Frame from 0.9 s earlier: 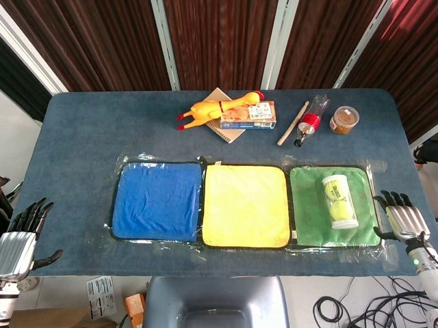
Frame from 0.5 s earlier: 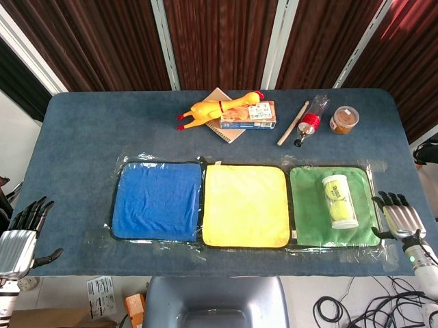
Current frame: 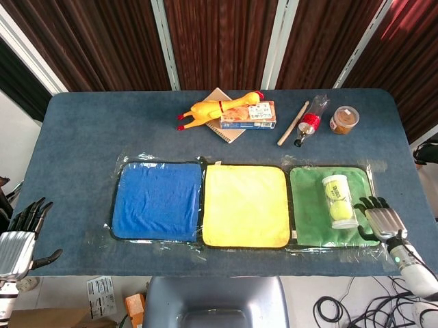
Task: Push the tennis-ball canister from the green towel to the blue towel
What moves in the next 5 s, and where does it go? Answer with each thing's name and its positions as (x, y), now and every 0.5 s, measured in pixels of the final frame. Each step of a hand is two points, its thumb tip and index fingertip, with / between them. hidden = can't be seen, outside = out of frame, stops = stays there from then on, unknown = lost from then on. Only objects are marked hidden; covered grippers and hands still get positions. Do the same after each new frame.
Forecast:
clear tennis-ball canister: (340, 202) (324, 202) (304, 203) (282, 203) (268, 203) (252, 202) (234, 202) (217, 202) (199, 202) (187, 202) (178, 202)
left robot hand: (62, 250)/(53, 202) (60, 250)/(50, 202) (58, 251)/(48, 203) (57, 251)/(46, 203) (57, 251)/(45, 204) stops
right robot hand: (359, 226)/(354, 206) (342, 223)/(336, 202) (323, 223)/(317, 200) (308, 225)/(297, 203) (293, 226)/(281, 204) (277, 226)/(264, 205) (261, 226)/(246, 205) (244, 223)/(230, 202) (227, 224)/(213, 203) (213, 226)/(200, 206) (205, 226)/(191, 204)

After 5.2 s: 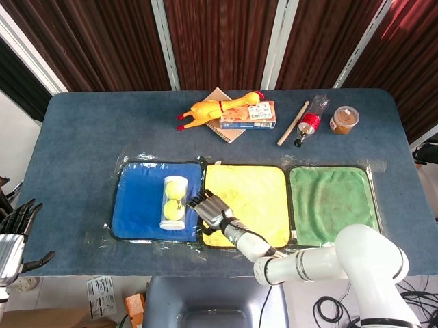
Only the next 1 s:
right robot hand: (202, 226)/(188, 204) (207, 223)/(192, 200) (285, 215)/(275, 182)

